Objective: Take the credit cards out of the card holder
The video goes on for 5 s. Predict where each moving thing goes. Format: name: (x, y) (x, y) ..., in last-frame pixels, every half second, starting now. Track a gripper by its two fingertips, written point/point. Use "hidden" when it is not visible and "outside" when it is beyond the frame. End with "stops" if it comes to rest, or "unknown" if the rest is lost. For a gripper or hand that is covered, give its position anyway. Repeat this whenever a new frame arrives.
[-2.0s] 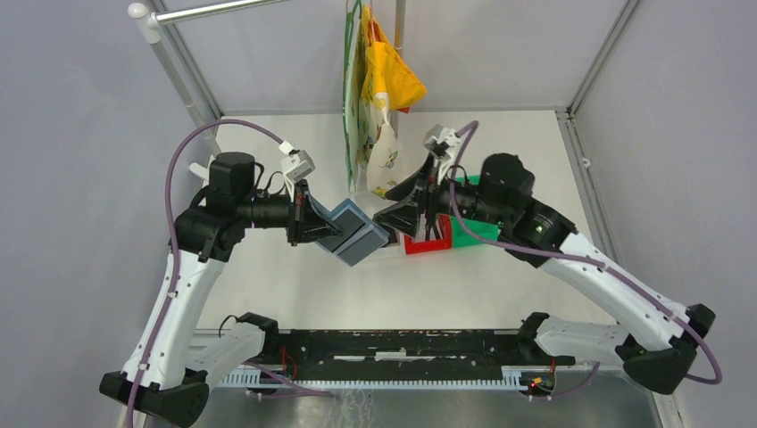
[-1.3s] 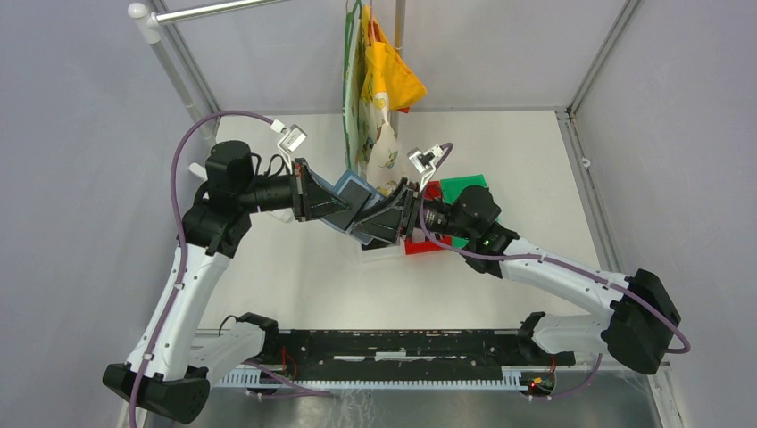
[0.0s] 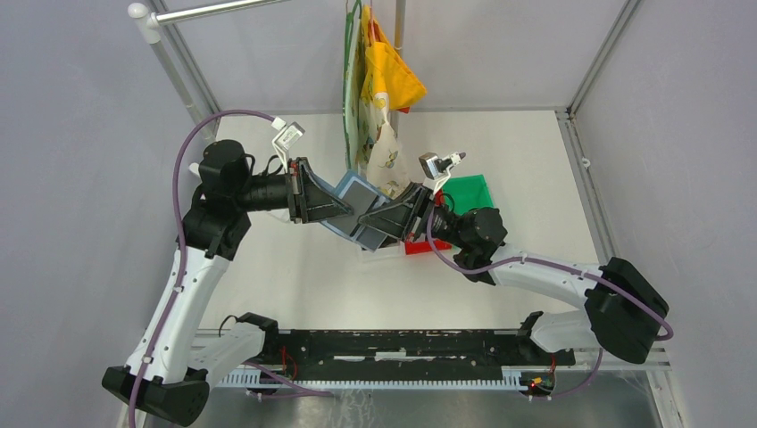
blue card holder: (354, 209) (355, 210) (355, 210) (354, 207) (350, 206) (345, 213) (345, 218) (348, 223) (350, 228) (351, 233) (351, 237)
plain black card: (352, 206) (356, 211) (360, 215) (379, 224) (390, 227) (379, 231) stops
robot's left gripper: (353, 208)/(353, 209) (353, 210)/(353, 210) (353, 211)/(353, 211) (352, 206)/(352, 207) (344, 204)/(344, 205) (338, 213)/(339, 213) (338, 215)/(338, 215) (339, 216)/(339, 217) (341, 222)/(341, 223) (341, 233)/(341, 234) (339, 238)/(339, 239)
robot's right gripper: (359, 217)/(359, 217) (363, 222)/(363, 222) (356, 220)/(356, 219) (373, 235)/(373, 235) (397, 228)/(397, 228) (384, 232)/(384, 232) (379, 234)/(380, 233) (380, 230)/(392, 225) (391, 233)/(411, 211) (389, 260)/(396, 233) (390, 256)/(390, 240)

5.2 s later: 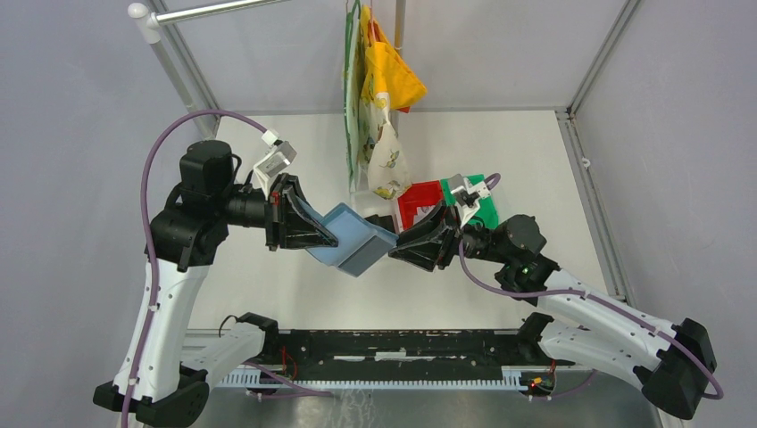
robot's left gripper: (339, 239)/(339, 240) (339, 238)/(339, 238) (338, 238)/(338, 239) (339, 236)/(339, 237) (339, 237)/(339, 238) (340, 239)/(340, 239) (340, 237)/(340, 240) (341, 221)/(342, 232) (343, 242)/(342, 250) stops
robot's right gripper: (389, 251)/(389, 240) (386, 250)/(386, 241) (384, 261)/(382, 243) (378, 264)/(374, 239) (364, 261)/(360, 232) (354, 248)/(352, 221) (351, 243)/(350, 239) (360, 248)/(360, 244) (352, 245)/(351, 241) (348, 250)/(348, 246) (348, 250)/(348, 234)

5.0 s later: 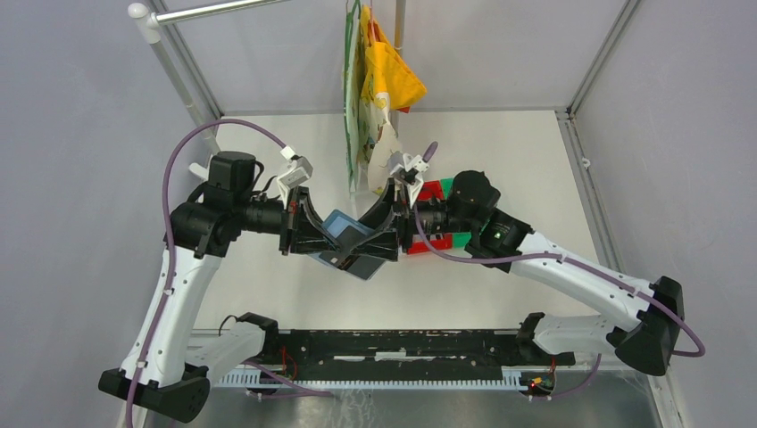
blue card holder: (348, 244) (354, 226) (356, 219) (355, 218) (355, 220) (354, 222) (353, 220) (342, 213) (339, 215) (343, 217) (347, 217)
black card with chip: (341, 245) (346, 228) (349, 220) (349, 220) (351, 223) (354, 228) (378, 231) stops
black card with chip: (364, 258) (371, 238) (373, 229) (373, 229) (373, 231) (375, 237) (372, 233) (360, 223) (357, 224) (360, 227) (363, 227)
robot's left gripper: (342, 245)/(342, 245) (346, 226)/(346, 226) (347, 219)/(347, 219) (349, 221)/(349, 221) (349, 223)/(349, 224) (349, 225)/(349, 226) (347, 222)/(347, 222) (337, 212)/(337, 212) (336, 217)/(336, 218) stops
robot's right gripper: (350, 248)/(350, 228) (387, 224)/(391, 202) (379, 242)/(377, 227) (369, 243)/(364, 231) (359, 239)/(355, 232) (356, 234)/(356, 234) (387, 238)/(387, 238) (394, 234)/(394, 234) (378, 231)/(378, 231) (379, 233)/(381, 232) (374, 232)/(392, 220)

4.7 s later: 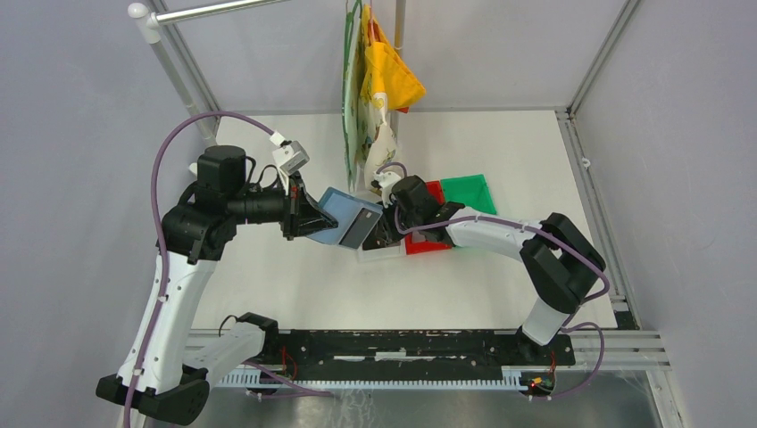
blue card holder: (344, 218) (349, 216) (352, 199) (356, 198) (358, 209) (349, 234) (341, 263) (318, 274) (325, 263) (338, 241) (339, 248)
black card with chip: (361, 228) (365, 226) (371, 207) (376, 207) (377, 217) (371, 232) (356, 255) (335, 262) (339, 251) (344, 227) (343, 231)
robot's left gripper: (338, 220)/(338, 221) (339, 219)/(339, 220) (341, 203)/(341, 204) (345, 199)/(345, 200) (343, 204)/(344, 207) (330, 191)/(343, 219) (332, 229)/(337, 259) (330, 249)/(332, 269) (334, 253)/(334, 256) (339, 222)/(339, 225) (339, 222)/(340, 230)
robot's right gripper: (377, 234)/(383, 230) (375, 231)/(396, 216) (389, 258)/(400, 236) (379, 239)/(378, 220) (369, 223)/(368, 220) (370, 232)/(371, 228) (369, 267)/(370, 263) (339, 269)/(339, 264) (343, 278)/(349, 247) (357, 253)/(367, 223) (354, 236)/(354, 235)

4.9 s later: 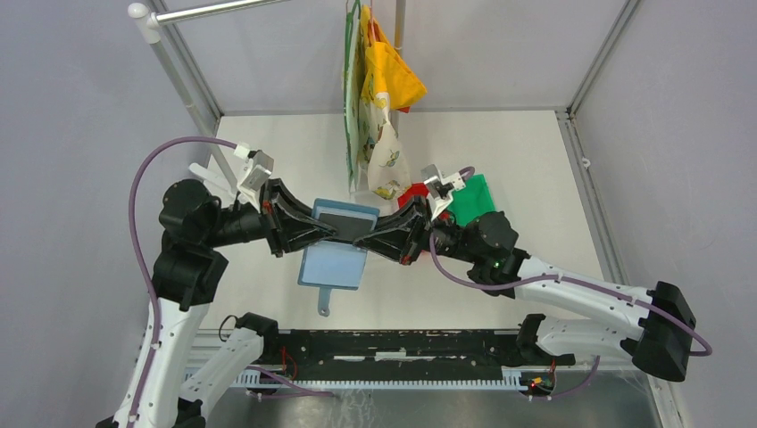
blue card holder: (338, 245) (341, 266) (345, 272) (345, 269) (346, 268) (350, 274) (351, 275) (351, 273) (358, 226) (360, 209) (360, 205)
black card with chip: (344, 228) (337, 250) (333, 257) (332, 255) (332, 254) (335, 262) (336, 264) (334, 261) (342, 221) (345, 208) (346, 205)
robot's left gripper: (339, 223)/(340, 228) (339, 237)/(341, 255) (333, 265)/(333, 275) (333, 263)/(332, 275) (333, 260)/(332, 272) (336, 245)/(335, 266) (334, 252)/(334, 268) (335, 262)/(335, 266) (342, 222)/(344, 225) (348, 202)/(349, 205) (349, 206)/(350, 209)
robot's right gripper: (354, 236)/(354, 235) (350, 258)/(350, 256) (346, 260)/(346, 259) (345, 256)/(345, 255) (345, 255)/(345, 254) (349, 263)/(349, 262) (349, 264)/(349, 263) (346, 267)/(346, 254) (366, 240)/(374, 214) (347, 245)/(355, 228) (356, 227)/(361, 215)

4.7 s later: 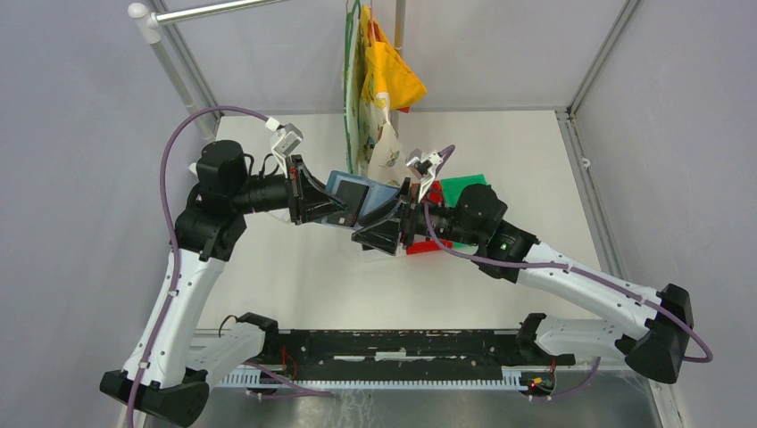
blue card holder: (361, 203) (360, 207) (358, 206) (356, 208) (353, 211) (351, 216) (351, 225) stops
black card with chip: (347, 203) (346, 207) (344, 206) (342, 208) (340, 212) (339, 217) (339, 226) (340, 232) (342, 231) (346, 230) (363, 222)
robot's left gripper: (349, 203)/(350, 205) (349, 207)/(350, 210) (347, 205)/(348, 208) (344, 206)/(345, 208) (345, 210)/(346, 213) (346, 218)/(346, 226) (346, 230)/(345, 235) (345, 236)/(345, 240) (344, 231)/(344, 234) stops
robot's right gripper: (353, 233)/(359, 219) (355, 227)/(360, 215) (353, 220)/(360, 209) (352, 215)/(354, 209) (354, 217)/(353, 213) (351, 219)/(351, 218) (353, 227)/(353, 227) (356, 229)/(356, 229) (351, 228)/(352, 222) (357, 223)/(357, 223) (365, 226)/(366, 223)

